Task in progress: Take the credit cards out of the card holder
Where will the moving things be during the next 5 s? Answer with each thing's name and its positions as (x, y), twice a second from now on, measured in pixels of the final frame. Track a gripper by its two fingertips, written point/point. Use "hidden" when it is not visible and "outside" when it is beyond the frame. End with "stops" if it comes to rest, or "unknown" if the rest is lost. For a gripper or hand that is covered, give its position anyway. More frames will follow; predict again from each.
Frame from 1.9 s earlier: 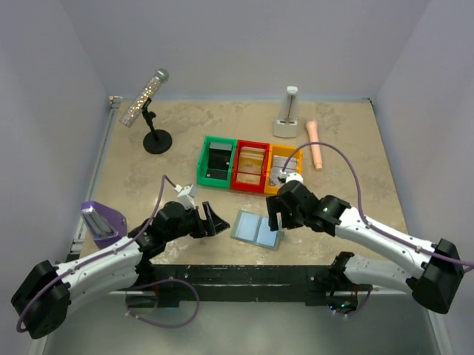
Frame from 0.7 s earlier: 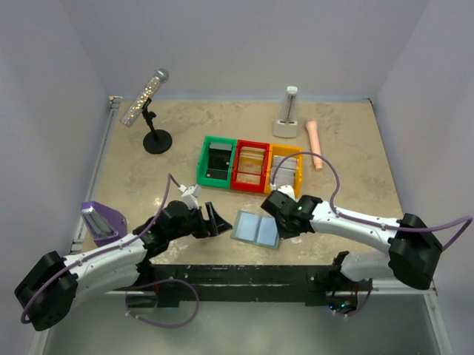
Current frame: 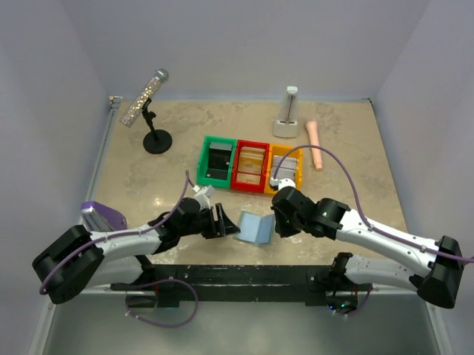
robot's left gripper: (229, 231)/(239, 230) (237, 229)/(248, 228) (240, 230)/(251, 229) (252, 234)/(260, 235) (266, 239)/(272, 241) (250, 226)/(258, 228) (238, 227)/(248, 228) (235, 228)/(245, 229) (232, 224)/(242, 226) (239, 226)/(242, 227) (244, 227)/(245, 227)
robot's right gripper: (278, 229)/(278, 229) (279, 232)/(279, 232) (279, 234)/(279, 234) (279, 235)/(279, 235) (280, 236)/(280, 236) (283, 239)/(283, 239) (285, 237)/(285, 237) (285, 231)/(285, 231) (282, 226)/(294, 224) (263, 224)/(263, 224) (252, 232)/(257, 231)

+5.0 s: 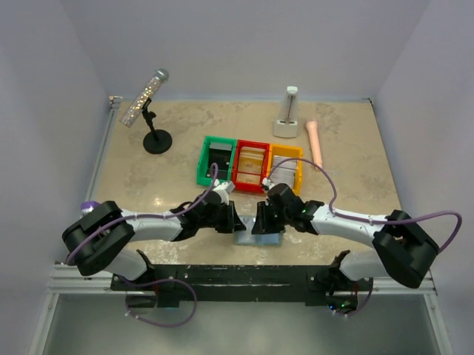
light blue folding card holder: (258, 231) (258, 231) (258, 231) (258, 231) (258, 231) (258, 231) (258, 231) (259, 231) (260, 231) (256, 231) (246, 230)
robot's left gripper: (244, 227)/(245, 227) (241, 227)/(241, 227) (243, 226)/(243, 226) (244, 225)/(244, 225) (241, 225)/(241, 225) (237, 229)/(237, 229) (236, 230)/(236, 230) (237, 230)/(237, 230) (239, 228)/(239, 228) (235, 228)/(242, 228) (212, 225)/(233, 223)

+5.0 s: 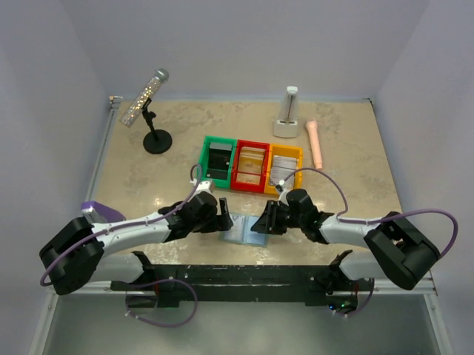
robot's left gripper: (210, 225)/(231, 223) (206, 226)/(224, 225) (207, 226)/(221, 227) (215, 225)/(225, 226) (218, 226)/(226, 226) (220, 226)/(227, 227) (225, 231)/(231, 231) (225, 231)/(230, 231) stops
robot's right gripper: (251, 229)/(257, 230) (251, 228)/(256, 229) (252, 228)/(258, 229) (254, 228)/(260, 228) (249, 228)/(255, 229) (244, 223)/(252, 225) (244, 225)/(251, 227) stops

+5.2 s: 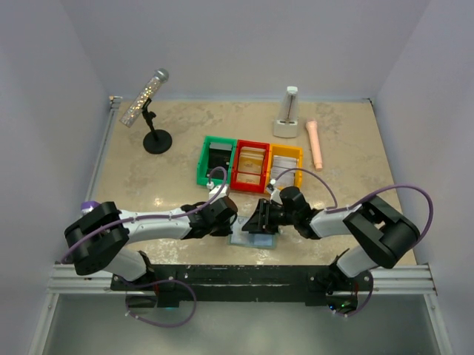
robot's left gripper: (229, 231)/(229, 231) (228, 231)/(231, 231) (219, 235)/(223, 235) (219, 233)/(233, 233) (228, 232)/(242, 233) (230, 234)/(243, 235) (233, 234)/(245, 235) (235, 234)/(246, 235) (235, 234)/(244, 234) stops

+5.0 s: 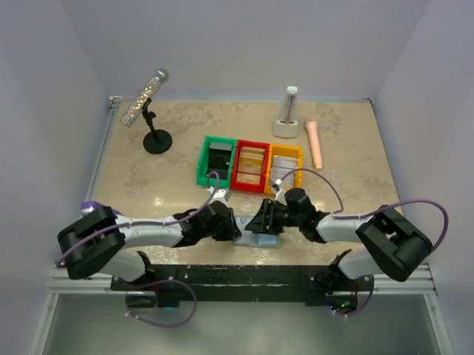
robot's left gripper: (235, 234)/(240, 234) (236, 233)/(242, 233) (229, 234)/(238, 234) (222, 233)/(233, 233) (222, 233)/(231, 233) (226, 233)/(235, 233) (230, 232)/(236, 233) stops

